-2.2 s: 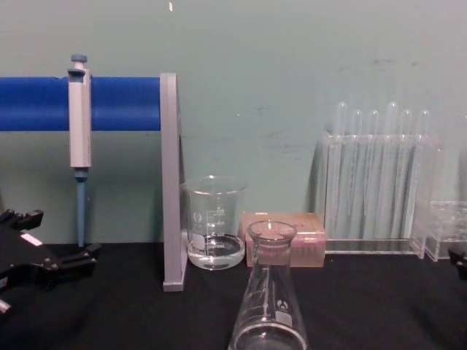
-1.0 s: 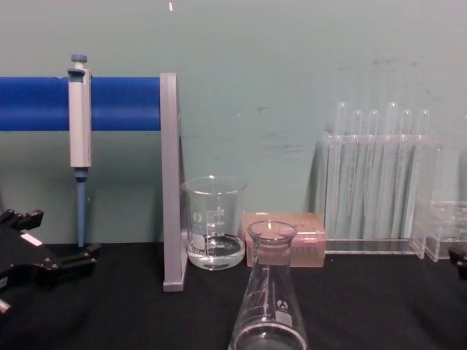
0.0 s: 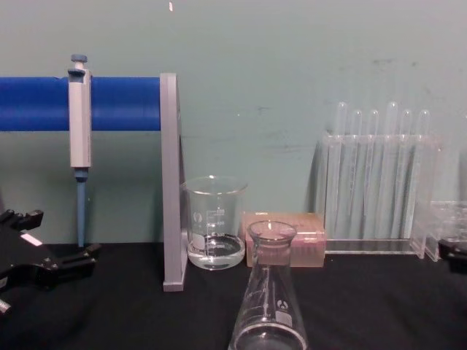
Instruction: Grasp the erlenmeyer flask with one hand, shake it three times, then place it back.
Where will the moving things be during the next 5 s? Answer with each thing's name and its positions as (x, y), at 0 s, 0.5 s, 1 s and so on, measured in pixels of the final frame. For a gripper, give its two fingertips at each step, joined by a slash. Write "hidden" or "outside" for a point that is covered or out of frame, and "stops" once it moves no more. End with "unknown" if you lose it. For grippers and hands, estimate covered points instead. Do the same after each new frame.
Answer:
glass erlenmeyer flask: (269, 307) (269, 307) (269, 307) (269, 307) (269, 307) (269, 307) (269, 307) (269, 307) (273, 287) (279, 254) (292, 212)
robot's right gripper: (444, 246)/outside (390, 231)/(435, 210) (327, 257)/(368, 231) (287, 270)/(329, 241) (251, 273)/(294, 239) (233, 272)/(276, 240) (227, 271)/(271, 239) (232, 266)/(266, 242) (240, 261)/(260, 247) (246, 223)/(266, 211) (270, 133)/(292, 125)

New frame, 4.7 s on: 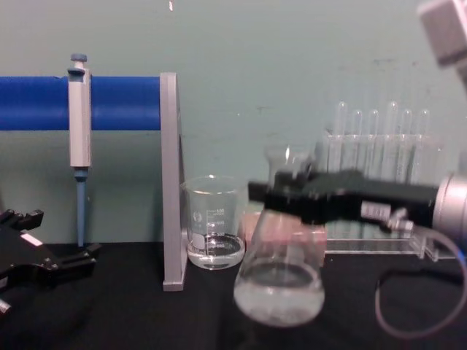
glass erlenmeyer flask: (282, 241) (299, 192) (309, 164) (309, 168) (297, 178) (260, 198) (214, 233) (207, 241) (260, 215) (316, 195) (360, 186)
robot's right gripper: (254, 188)/(275, 178) (277, 112)/(299, 104) (287, 106)/(310, 99) (283, 110)/(306, 103) (277, 117)/(299, 110) (231, 134)/(253, 125) (175, 163)/(197, 149) (166, 170)/(189, 154) (224, 153)/(245, 141) (293, 141)/(315, 132) (343, 132)/(365, 126)

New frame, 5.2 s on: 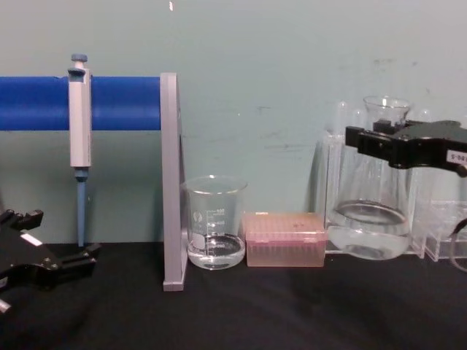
glass erlenmeyer flask: (374, 184) (359, 188) (306, 209) (252, 230) (199, 251) (211, 248) (282, 215) (337, 202) (372, 193) (360, 195) (327, 201)
robot's right gripper: (352, 132)/(375, 126) (337, 135)/(359, 128) (257, 142)/(279, 133) (195, 166)/(218, 153) (157, 185)/(181, 168) (171, 184)/(194, 168) (250, 159)/(271, 148) (315, 149)/(336, 141) (355, 141)/(377, 134) (347, 144)/(368, 137) (305, 148)/(326, 141)

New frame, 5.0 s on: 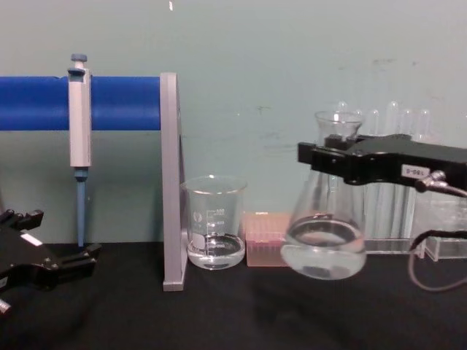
glass erlenmeyer flask: (327, 201) (291, 209) (282, 222) (274, 247) (269, 272) (268, 284) (266, 297) (266, 301) (267, 304) (268, 304) (271, 305)
robot's right gripper: (305, 148)/(326, 141) (267, 154)/(288, 146) (257, 167)/(279, 159) (247, 195)/(268, 186) (241, 219)/(261, 208) (240, 233)/(260, 222) (236, 247)/(257, 235) (236, 252)/(256, 240) (237, 255)/(258, 243) (236, 257)/(260, 243) (226, 263)/(269, 237)

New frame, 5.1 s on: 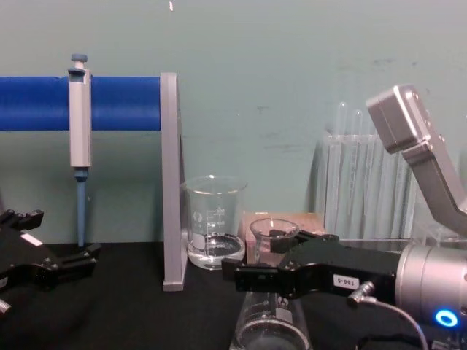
robot's right gripper: (225, 264)/(271, 237) (228, 266)/(273, 238) (257, 270)/(299, 239) (300, 249)/(338, 216) (336, 188)/(382, 168) (343, 210)/(395, 193) (344, 255)/(396, 239) (345, 262)/(396, 246) stops

